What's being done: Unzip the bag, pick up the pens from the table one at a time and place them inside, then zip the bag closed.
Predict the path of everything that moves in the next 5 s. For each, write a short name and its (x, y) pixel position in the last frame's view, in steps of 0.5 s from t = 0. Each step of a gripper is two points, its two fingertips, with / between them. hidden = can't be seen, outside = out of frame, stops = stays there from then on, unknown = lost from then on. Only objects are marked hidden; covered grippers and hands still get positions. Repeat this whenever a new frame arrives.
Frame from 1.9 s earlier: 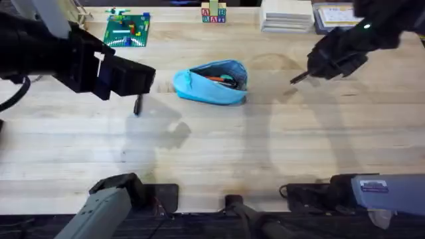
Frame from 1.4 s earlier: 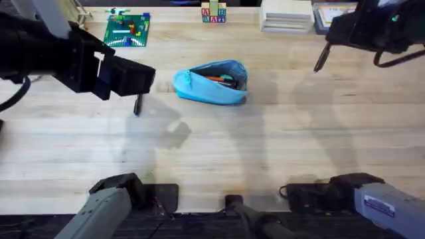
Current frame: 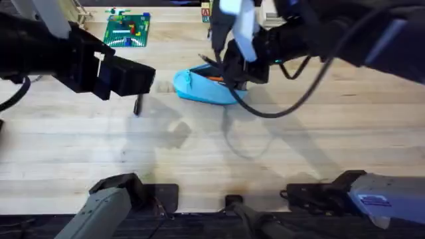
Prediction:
black pen: (219, 66) (215, 76) (213, 81) (215, 81) stops
black pen: (139, 96) (139, 96) (139, 96) (139, 96) (139, 96) (139, 96) (139, 96) (139, 96) (139, 96) (136, 97) (133, 84)
robot's left gripper: (115, 51)/(152, 70) (115, 51)/(152, 71) (115, 51)/(152, 71) (115, 51)/(152, 71) (96, 59)/(138, 68) (120, 80)/(150, 79) (118, 84)/(147, 82) (124, 92)/(151, 90) (127, 94)/(155, 94) (137, 94)/(138, 94) (138, 86)/(139, 86)
robot's right gripper: (220, 69)/(220, 69) (219, 86)/(219, 86) (220, 96)/(220, 66) (248, 54)/(277, 20) (286, 87)/(323, 60) (293, 86)/(333, 59) stops

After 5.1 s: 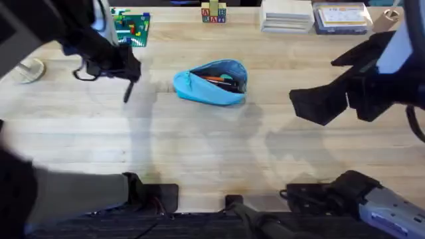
black pen: (132, 80) (131, 56) (187, 36) (210, 50) (217, 59) (214, 66) (223, 79) (226, 83) stops
robot's left gripper: (135, 79)/(135, 79) (132, 50)/(132, 50) (187, 34)/(187, 34) (214, 42)/(214, 42) (220, 58)/(220, 58) (219, 67)/(219, 67) (212, 71)/(213, 73) (204, 56)/(223, 76) (153, 35)/(183, 60) (145, 38)/(175, 61) (109, 48)/(140, 64)
robot's right gripper: (293, 87)/(333, 60) (295, 93)/(334, 66) (295, 93)/(334, 66) (295, 93)/(334, 66) (295, 94)/(334, 66) (295, 94)/(334, 66) (295, 93)/(334, 66) (295, 93)/(334, 66) (288, 98)/(325, 71) (280, 94)/(317, 82) (247, 90)/(286, 80)

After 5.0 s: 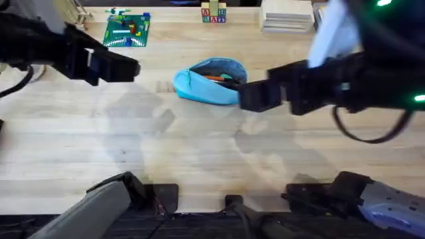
robot's left gripper: (109, 48)/(140, 64) (113, 52)/(134, 63) (119, 57)/(137, 65) (118, 56)/(137, 65) (118, 56)/(137, 65) (118, 56)/(137, 65) (110, 50)/(129, 63) stops
robot's right gripper: (247, 90)/(286, 80) (189, 92)/(230, 81) (184, 87)/(225, 81) (171, 90)/(213, 85) (163, 81)/(204, 80) (168, 76)/(207, 77) (169, 78)/(205, 81) (170, 80)/(204, 84) (171, 79)/(203, 82) (174, 70)/(204, 75) (177, 74)/(203, 76)

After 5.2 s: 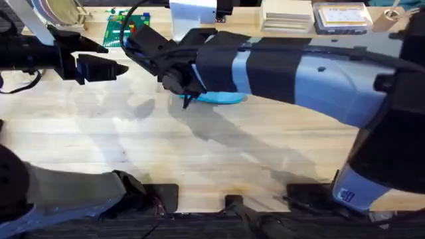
robot's left gripper: (107, 49)/(126, 63) (107, 49)/(126, 63) (107, 49)/(126, 63) (107, 50)/(126, 63) (107, 49)/(126, 63) (110, 49)/(128, 63) (126, 61)/(137, 73) (142, 51)/(152, 69) (170, 57)/(175, 79) (178, 59)/(182, 81) (179, 60)/(183, 81)
robot's right gripper: (180, 74)/(200, 76) (181, 74)/(197, 75) (185, 75)/(194, 76) (189, 75)/(189, 75) stops

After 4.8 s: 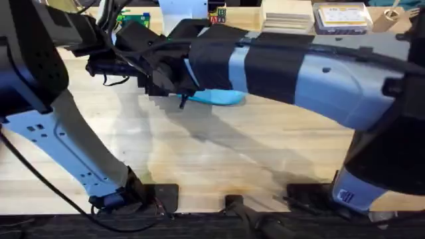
robot's left gripper: (179, 60)/(183, 81) (179, 61)/(182, 80) (181, 70)/(181, 71) stops
robot's right gripper: (188, 76)/(188, 76) (188, 76)/(188, 76) (188, 76)/(188, 76) (192, 78)/(192, 78) (206, 73)/(206, 73) (218, 76)/(218, 76) (221, 75)/(221, 75) (234, 75)/(234, 75) (253, 79)/(253, 79) (265, 87)/(265, 87) (270, 89)/(270, 89)

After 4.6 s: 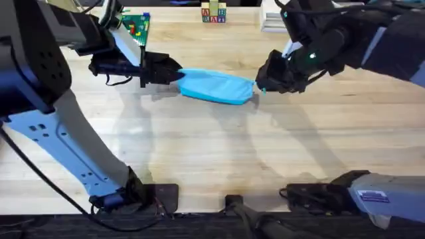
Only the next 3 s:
robot's left gripper: (183, 71)/(183, 71) (184, 71)/(184, 71) (183, 71)/(184, 71) (183, 71)/(183, 71) (183, 71)/(183, 71) (183, 71)/(183, 71) (179, 61)/(183, 81)
robot's right gripper: (265, 86)/(265, 86) (274, 92)/(274, 92) (285, 100)/(285, 100) (306, 77)/(306, 77) (296, 75)/(330, 70) (279, 99)/(311, 85) (279, 99)/(311, 85)

